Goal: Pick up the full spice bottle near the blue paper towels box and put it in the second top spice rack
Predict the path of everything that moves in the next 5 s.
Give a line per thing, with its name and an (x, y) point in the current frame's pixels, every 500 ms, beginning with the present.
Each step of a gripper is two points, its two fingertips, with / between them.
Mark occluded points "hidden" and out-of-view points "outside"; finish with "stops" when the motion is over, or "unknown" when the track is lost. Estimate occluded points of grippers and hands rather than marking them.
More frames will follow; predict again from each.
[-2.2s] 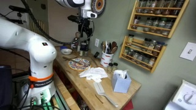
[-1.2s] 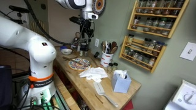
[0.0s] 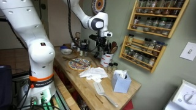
black-capped jar of tan spice: (110, 68) (110, 68) (110, 68) (110, 68) (110, 68) (110, 68) (109, 68) (106, 59) (108, 46) (114, 34) (121, 27)
gripper: (104, 55)/(99, 51) (109, 60)/(104, 56) (111, 63)/(105, 59) (112, 66)/(106, 62) (113, 66)/(108, 62) (112, 67)/(109, 65) (111, 66)/(108, 64) (109, 58)/(106, 56) (111, 44)/(107, 41) (117, 30)/(113, 29) (123, 26)/(119, 24)

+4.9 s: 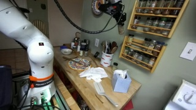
black-capped jar of tan spice: (121, 28) (127, 22) (133, 16) (139, 17) (141, 18) (142, 20) stops
gripper: (123, 26)/(119, 24) (125, 23)/(121, 21) (135, 12)/(130, 11) (141, 13)/(136, 12) (143, 15)/(138, 14) (144, 19)/(139, 17) (145, 19)/(140, 17) (145, 18)/(140, 17) (145, 18)/(140, 17) (145, 18)/(139, 18) (145, 19)/(139, 19)

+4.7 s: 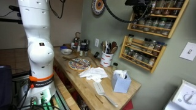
gripper: (145, 19)/(139, 18) (145, 20)/(139, 19) (145, 20)/(139, 19) (147, 19)/(138, 19) (146, 19)/(136, 18) (142, 19)/(134, 17) (139, 21)/(137, 21) (139, 22)/(139, 22) (141, 19)/(141, 19) (141, 19)/(141, 19) (135, 15)/(132, 15)

